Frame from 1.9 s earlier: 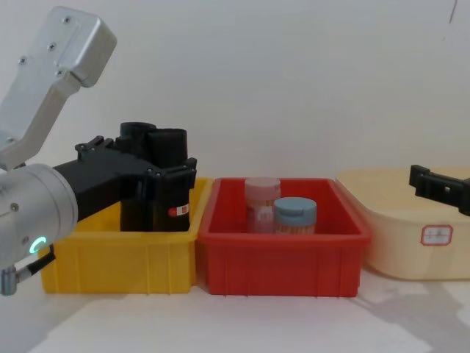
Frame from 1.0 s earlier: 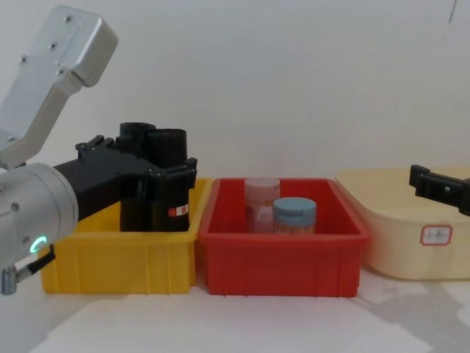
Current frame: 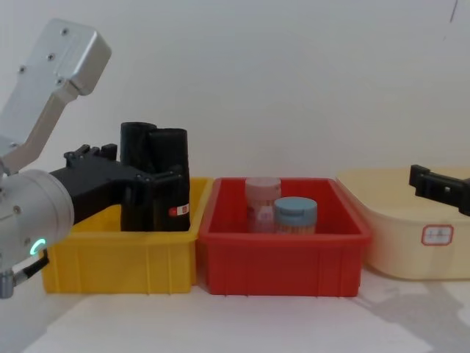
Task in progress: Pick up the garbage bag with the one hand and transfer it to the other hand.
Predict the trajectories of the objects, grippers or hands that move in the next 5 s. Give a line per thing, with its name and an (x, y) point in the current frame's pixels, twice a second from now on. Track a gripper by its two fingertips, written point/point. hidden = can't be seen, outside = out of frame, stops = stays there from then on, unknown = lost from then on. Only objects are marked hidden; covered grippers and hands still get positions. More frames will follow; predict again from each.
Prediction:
black garbage bag roll: (170, 202) (170, 202) (170, 202) (169, 198) (181, 169) (213, 112) (265, 90) (329, 91) (393, 92) (412, 103) (414, 111)
left gripper: (178, 179)/(110, 154) (187, 177)/(124, 156) (193, 173)/(140, 159) (194, 163)/(150, 155) (207, 132)/(164, 124) (242, 78)/(200, 70) (297, 54)/(255, 48) (364, 52)/(321, 47) (432, 49)/(388, 46) (450, 58)/(406, 55) (453, 66)/(408, 63)

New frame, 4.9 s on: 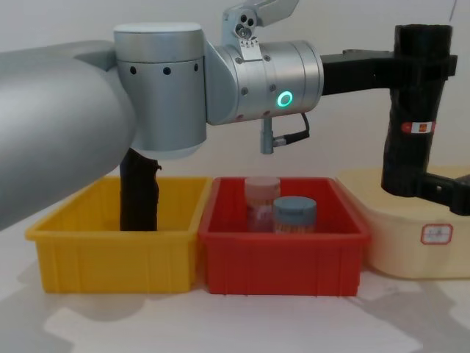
black garbage bag roll: (414, 110) (415, 113) (414, 114) (413, 114) (414, 113) (418, 111) (443, 113) (466, 116) hidden hidden (457, 208)
left gripper: (453, 65)/(408, 63) (454, 68)/(409, 65) (454, 68)/(409, 65) (454, 69)/(409, 65) (459, 70)/(406, 64) (466, 71)/(401, 63) (467, 71)/(399, 63) (467, 71)/(399, 63) (456, 71)/(388, 61) (399, 68)/(331, 56) (341, 66)/(274, 50)
right gripper: (408, 177)/(469, 160) (391, 174)/(462, 156) (379, 167)/(446, 150) (366, 160)/(431, 145) (369, 154)/(422, 143) (378, 152)/(421, 142) (408, 152)/(446, 142) (436, 153)/(469, 143) outside outside (396, 137)/(456, 109)

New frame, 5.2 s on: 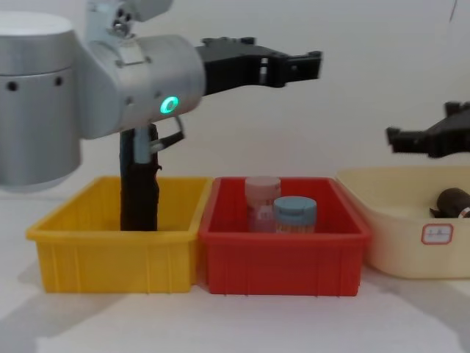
toothpick jar with blue lid: (295, 232) (295, 232) (295, 232) (295, 232) (295, 232) (295, 232) (295, 232) (295, 232) (295, 223) (293, 200) (312, 146)
left gripper: (317, 65)/(250, 47) (231, 68)/(158, 46) (145, 70)/(62, 43) (109, 69)/(22, 40) (98, 68)/(10, 37) (96, 68)/(6, 37) stops
right gripper: (391, 140)/(451, 112) (330, 184)/(385, 153) (305, 201)/(358, 170) (295, 205)/(349, 179) (282, 213)/(336, 187) (274, 212)/(327, 185) (275, 210)/(328, 185) (274, 215)/(324, 194) (274, 209)/(318, 192) (273, 181)/(315, 168) (294, 125)/(335, 116)

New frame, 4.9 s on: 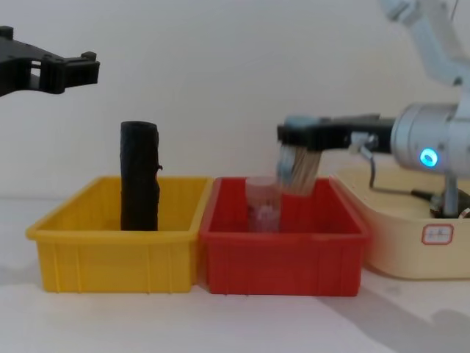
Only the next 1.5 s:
toothpick jar with blue lid: (300, 155) (363, 107) (422, 151) (436, 214)
right gripper: (281, 135)/(322, 125) (346, 88)/(386, 79) (402, 137)/(444, 124) (414, 179)/(468, 157)

